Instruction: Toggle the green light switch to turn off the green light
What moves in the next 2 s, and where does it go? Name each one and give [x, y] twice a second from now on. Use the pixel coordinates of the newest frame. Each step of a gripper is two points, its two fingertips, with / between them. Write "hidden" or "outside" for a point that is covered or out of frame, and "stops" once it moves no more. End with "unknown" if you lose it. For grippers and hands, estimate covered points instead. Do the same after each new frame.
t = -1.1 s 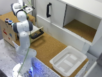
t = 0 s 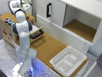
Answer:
gripper: [23, 11]/[19, 14] [18, 10]/[14, 13] [15, 12]/[11, 15] [14, 14]/[9, 18] [13, 18]/[10, 20]

